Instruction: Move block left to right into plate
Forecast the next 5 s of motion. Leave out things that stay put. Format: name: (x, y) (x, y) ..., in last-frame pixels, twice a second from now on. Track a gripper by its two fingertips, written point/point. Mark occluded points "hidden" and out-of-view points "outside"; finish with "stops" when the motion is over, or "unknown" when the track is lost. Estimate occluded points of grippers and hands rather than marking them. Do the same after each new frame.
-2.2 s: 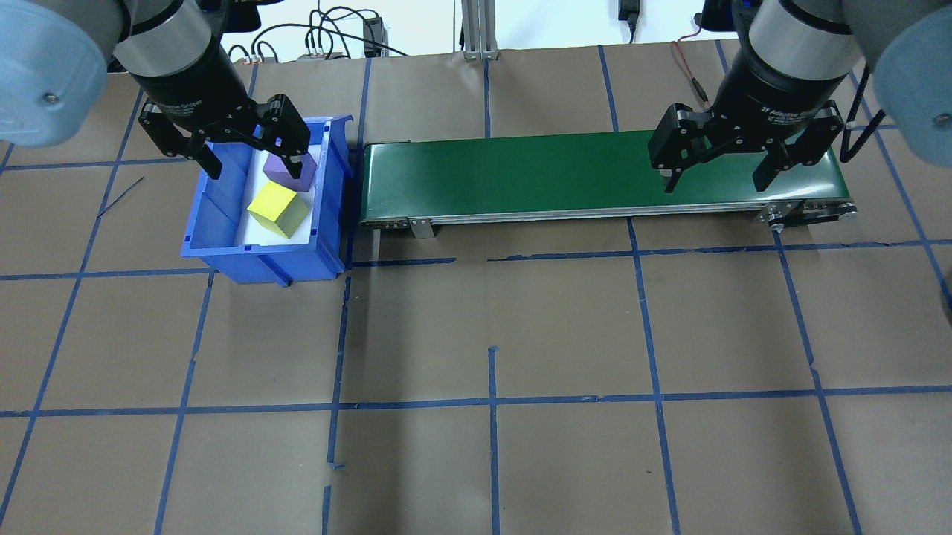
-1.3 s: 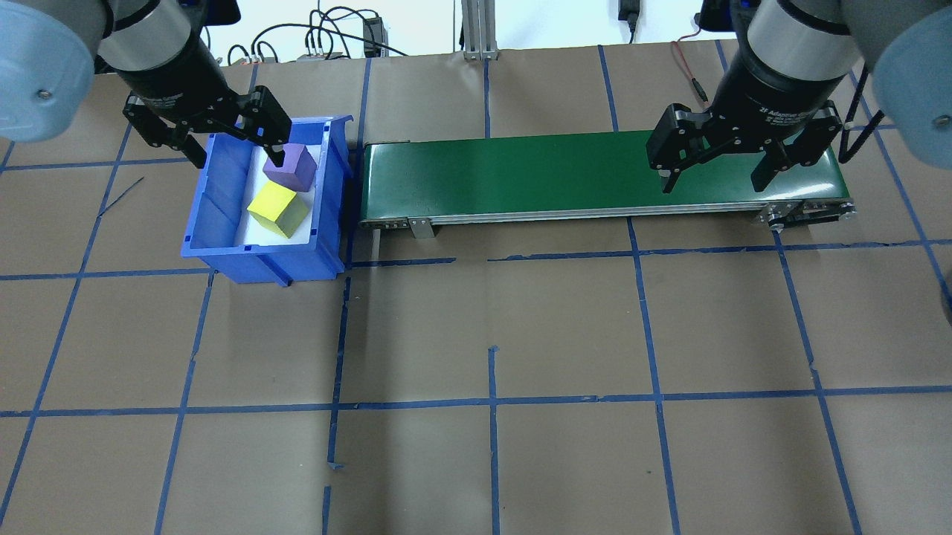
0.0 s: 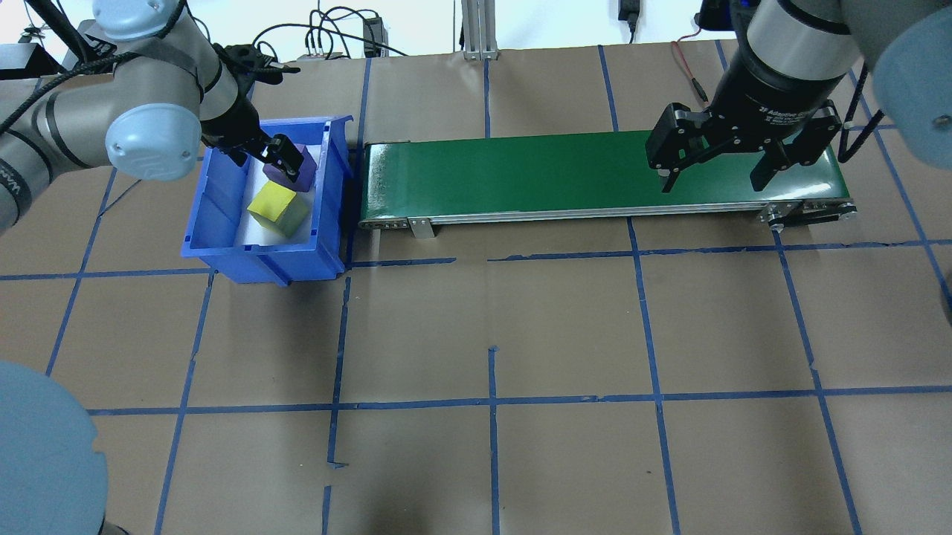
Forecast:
yellow cube: (278, 210) (278, 210) (278, 210) (278, 210) (276, 198) (297, 163) (329, 125) (379, 145) (401, 171) (420, 168) (439, 168)
robot's left gripper: (245, 163)/(294, 178) (245, 180)/(287, 201) (247, 187)/(288, 208) (270, 211)/(293, 222) (276, 208)/(288, 213) (253, 150)/(267, 156) (318, 127)/(334, 133) (365, 143)/(395, 154) (364, 144)/(409, 161) (343, 104)/(392, 123) (253, 83)/(306, 95)

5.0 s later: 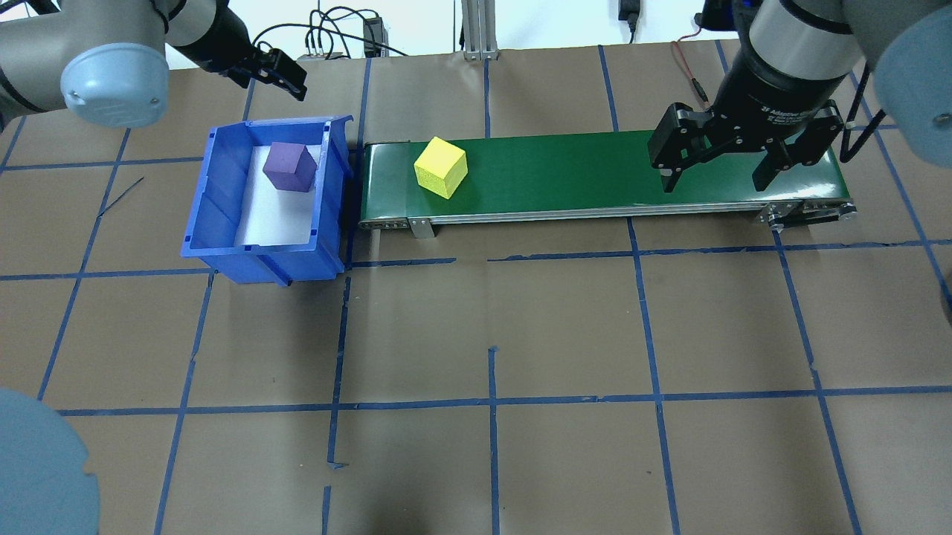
yellow cube: (440, 168) (462, 166) (482, 165) (501, 165) (518, 164) (538, 163) (563, 161) (583, 160) (602, 160) (623, 159) (644, 158)
purple cube: (290, 166) (290, 166) (290, 166) (290, 166) (290, 166) (289, 166) (295, 140) (328, 133) (363, 142) (385, 155) (404, 163)
robot's left gripper: (249, 84)/(302, 96) (236, 118)/(284, 125) (252, 156)/(298, 158) (261, 163)/(306, 165) (266, 161)/(310, 163) (283, 163)/(303, 164) (284, 130)/(306, 132) (320, 116)/(345, 116) (355, 134)/(378, 133) (356, 144)/(408, 142) (357, 145)/(409, 143)
robot's right gripper: (667, 186)/(753, 185) (668, 185)/(753, 185) (668, 186)/(753, 185) (668, 185)/(753, 185) (684, 178)/(769, 181) (698, 172)/(783, 175) (753, 137)/(828, 146) (773, 109)/(835, 119) (764, 114)/(819, 126) (745, 114)/(795, 132) (734, 112)/(780, 135)

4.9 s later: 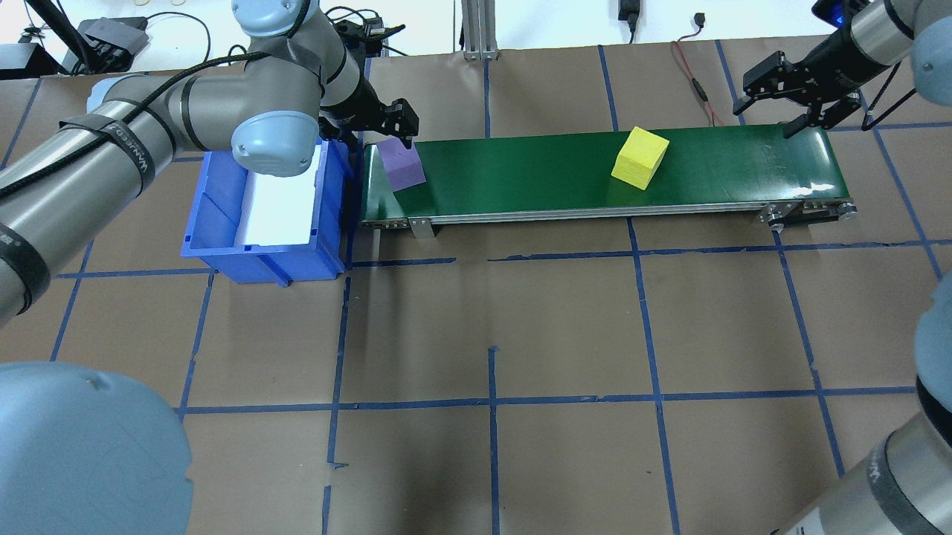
yellow cube: (640, 158) (659, 157) (681, 156) (700, 155) (721, 154) (740, 153) (758, 153) (845, 202) (945, 265) hidden hidden
purple cube: (400, 163) (419, 162) (440, 160) (459, 160) (479, 159) (499, 158) (518, 158) (540, 156) (558, 156) (578, 154) (600, 153)
robot's left gripper: (357, 146)/(410, 144) (346, 124)/(401, 122) (285, 122)/(351, 121) (198, 176)/(278, 173) (184, 199)/(268, 195) (201, 225)/(283, 219) (203, 224)/(285, 217) (206, 221)/(287, 214) (224, 215)/(303, 208) (232, 213)/(310, 206) (232, 212)/(310, 205)
robot's right gripper: (736, 112)/(782, 134) (731, 114)/(777, 137) (728, 110)/(772, 136) (723, 112)/(766, 139) (720, 120)/(763, 147) (721, 132)/(761, 155) (747, 152)/(758, 156) (826, 185)/(841, 188) outside outside outside

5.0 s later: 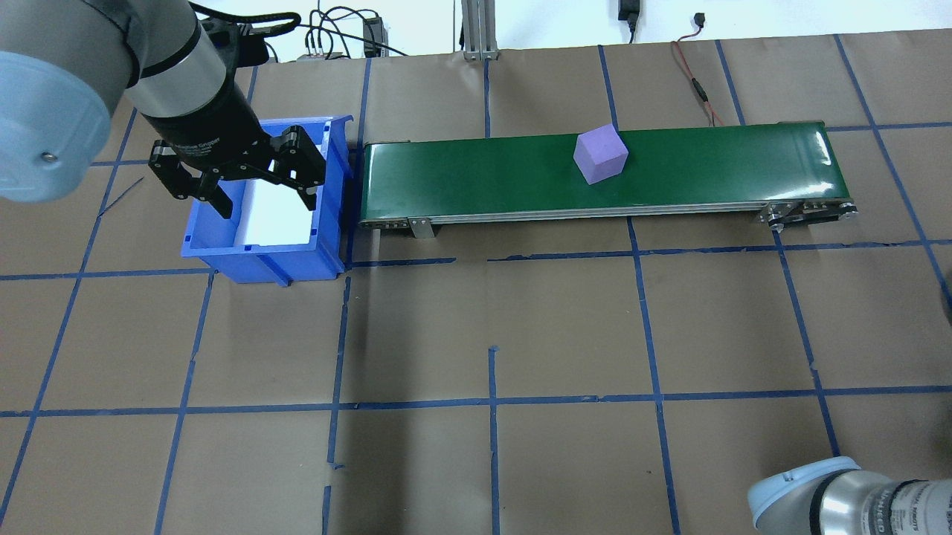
purple cube: (601, 153) (622, 153) (642, 152) (661, 151) (681, 150) (701, 150) (720, 149) (740, 149) (759, 150) (781, 150) (885, 146)
robot's right gripper: outside outside outside (949, 221)/outside (862, 154)/(915, 154) (789, 144)/(833, 134) (748, 147)/(790, 141) (739, 146)/(780, 141) (738, 148)/(768, 144) (781, 150)/(793, 147) (926, 153)/(942, 149)

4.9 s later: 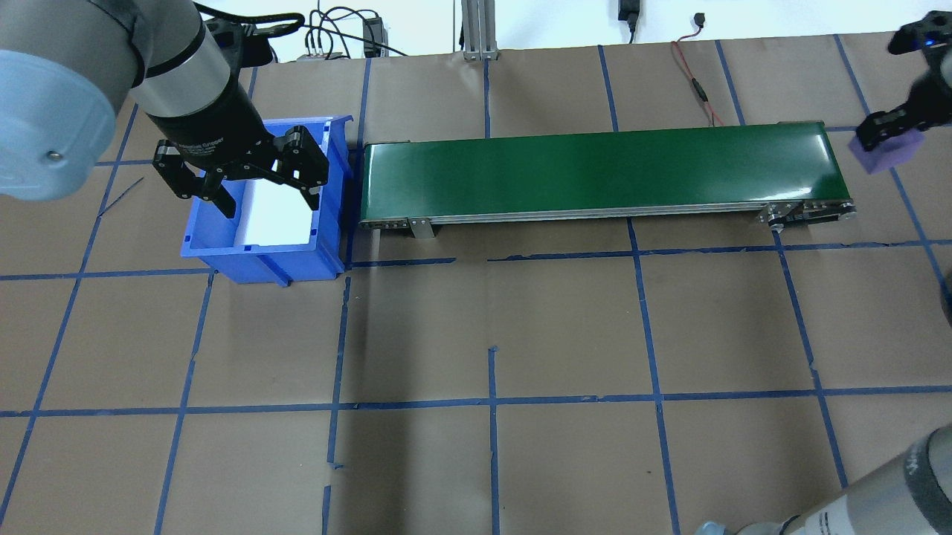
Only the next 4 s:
robot's right gripper: (879, 147)/(894, 144) outside outside outside outside (838, 169)/(913, 155) (681, 169)/(763, 158) (656, 175)/(740, 170) (691, 177)/(782, 172)

